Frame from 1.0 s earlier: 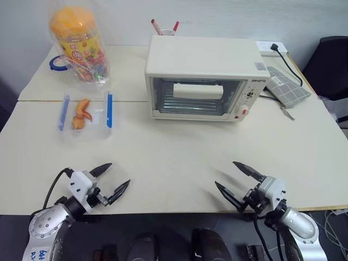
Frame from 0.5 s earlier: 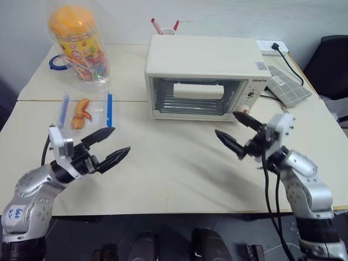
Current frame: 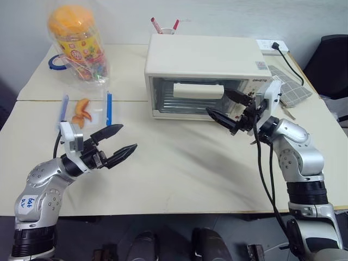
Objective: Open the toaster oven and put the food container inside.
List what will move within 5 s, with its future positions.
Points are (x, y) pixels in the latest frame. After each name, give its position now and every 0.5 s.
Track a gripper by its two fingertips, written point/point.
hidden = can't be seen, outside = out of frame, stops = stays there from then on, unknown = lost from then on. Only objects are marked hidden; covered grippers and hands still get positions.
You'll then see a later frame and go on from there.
glass toaster oven door with white handle: (195, 97) (191, 118) (191, 125) (194, 140) (188, 140) (193, 141) stops
clear food container with blue clips: (86, 115) (83, 116) (85, 115) (89, 114) (83, 116) (91, 113) (89, 114) (90, 113) (96, 113) (99, 110) (94, 107)
left gripper: (123, 125)/(138, 145) (129, 104)/(140, 120) (154, 105)/(154, 107) (158, 131)/(159, 135) (139, 134)/(146, 148) (35, 170)/(61, 172) (76, 128)/(81, 130) (85, 126)/(89, 129) (87, 126)/(89, 128) (77, 124)/(79, 126) (69, 117)/(71, 120)
right gripper: (222, 90)/(206, 108) (215, 130)/(202, 153) (221, 139)/(208, 164) (245, 159)/(230, 182) (241, 141)/(226, 166) (207, 133)/(197, 163) (208, 139)/(200, 167) (214, 141)/(205, 170) (216, 143)/(207, 172) (218, 143)/(208, 171) (224, 144)/(213, 172)

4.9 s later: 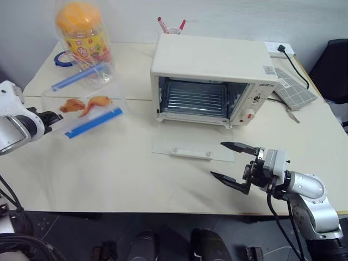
glass toaster oven door with white handle: (193, 141) (195, 141) (195, 141) (195, 141) (191, 141) (195, 141) (195, 141) (193, 141) (192, 141) (189, 137) (191, 119)
clear food container with blue clips: (84, 102) (134, 128) (165, 128) (192, 132) (190, 132) (194, 131) (198, 111) (198, 95) (196, 94) (191, 94) (192, 94)
left gripper: (60, 115)/(63, 117) (105, 126)/(105, 128) (134, 122)/(134, 125) (164, 119)/(164, 122) (163, 109)/(163, 111) (150, 157)/(150, 158) (170, 131)/(170, 133) (178, 110)/(178, 112) (166, 119)/(166, 121) (126, 134)/(129, 141) (118, 126)/(127, 139)
right gripper: (220, 143)/(210, 172) (239, 147)/(226, 173) (247, 149)/(231, 174) (255, 150)/(235, 173) (260, 149)/(239, 173) (213, 169)/(212, 172) (217, 139)/(216, 141) (222, 115)/(222, 117) (230, 126)/(230, 127) (244, 151)/(243, 153) (243, 133)/(239, 140)

